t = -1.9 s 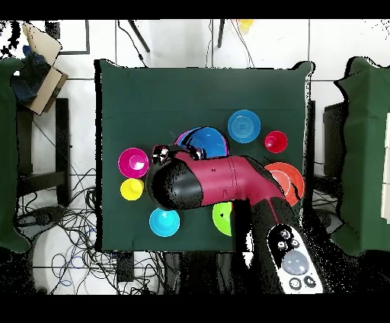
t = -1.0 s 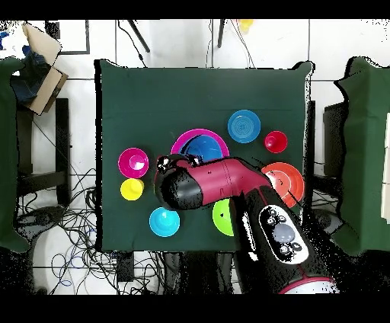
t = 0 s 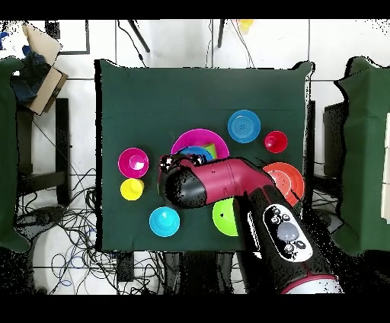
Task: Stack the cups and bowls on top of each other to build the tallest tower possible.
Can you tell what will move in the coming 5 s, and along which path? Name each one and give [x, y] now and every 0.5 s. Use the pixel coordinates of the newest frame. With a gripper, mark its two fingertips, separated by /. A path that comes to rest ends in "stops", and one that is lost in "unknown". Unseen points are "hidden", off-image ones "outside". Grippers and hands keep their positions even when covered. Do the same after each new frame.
large blue bowl: [193, 168] [193, 168] [192, 168] [192, 167] [190, 163] [188, 161] [190, 165] stops
gripper: [175, 154]/[188, 154] [169, 152]/[182, 152] [162, 150]/[176, 149] [151, 150]/[165, 148] [133, 156]/[146, 153] [146, 150]/[159, 148] [184, 144]/[198, 145] [212, 142]/[225, 145] [233, 145]/[245, 148] [237, 149]/[249, 151] [231, 150]/[243, 151]

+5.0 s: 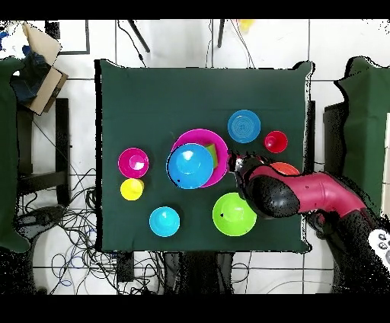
gripper: [232, 150]/[244, 150] [230, 151]/[242, 152] [243, 154]/[256, 154] [245, 151]/[258, 151] [243, 155]/[256, 155] [257, 160]/[270, 161] [259, 157]/[271, 157] [243, 151]/[255, 149] [239, 151]/[242, 150] [239, 151]/[241, 150] [237, 151]/[249, 150]

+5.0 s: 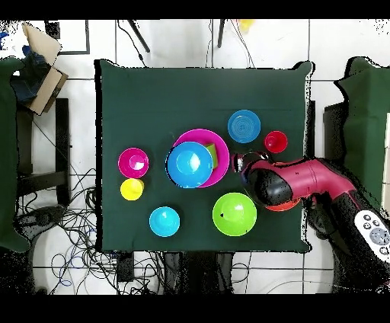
gripper: [239, 152]/[251, 150] [254, 154]/[266, 154] [258, 158]/[269, 158] [244, 160]/[255, 159] [231, 159]/[242, 157] [245, 162]/[257, 160] [262, 164]/[274, 163] [258, 168]/[269, 166] [252, 175]/[263, 172] [253, 184]/[263, 181] [242, 186]/[253, 182]

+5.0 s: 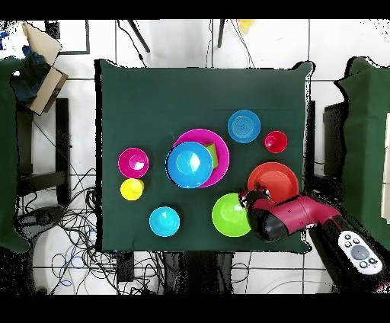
orange bowl: [273, 186] [267, 183] [266, 180] [270, 179] [283, 175] [293, 173] [292, 166] [281, 171] [253, 167] [214, 161] [197, 163]
gripper: [242, 186]/[253, 182] [242, 183]/[252, 180] [242, 183]/[250, 180] [244, 181]/[251, 179] [262, 176]/[262, 176] [272, 171]/[272, 171] [269, 165]/[269, 165] [259, 169]/[259, 169] [220, 165]/[220, 165] [184, 163]/[184, 163] [170, 166]/[170, 166]

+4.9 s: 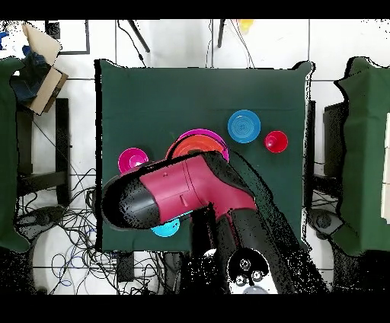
orange bowl: [196, 163] [201, 159] [207, 157] [215, 163] [238, 163] [249, 164] stops
gripper: [170, 166]/[170, 166] [174, 161]/[174, 161] [183, 158]/[183, 158] [186, 161]/[195, 160] [185, 163]/[198, 161] [188, 165]/[201, 163] [189, 165]/[202, 164] [212, 163]/[226, 164] [234, 165]/[247, 167] [233, 169]/[245, 169] [228, 167]/[240, 167]

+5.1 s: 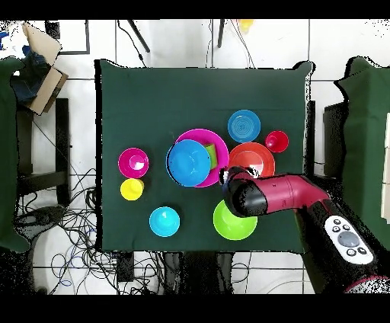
gripper: [228, 167]/[239, 167] [225, 163]/[237, 162] [217, 158]/[229, 156] [217, 158]/[228, 156] [218, 159]/[229, 157] [220, 160]/[231, 158] [220, 159]/[231, 157] [227, 157]/[239, 156] [243, 154]/[256, 154] [241, 153]/[253, 153] [228, 145]/[240, 143]

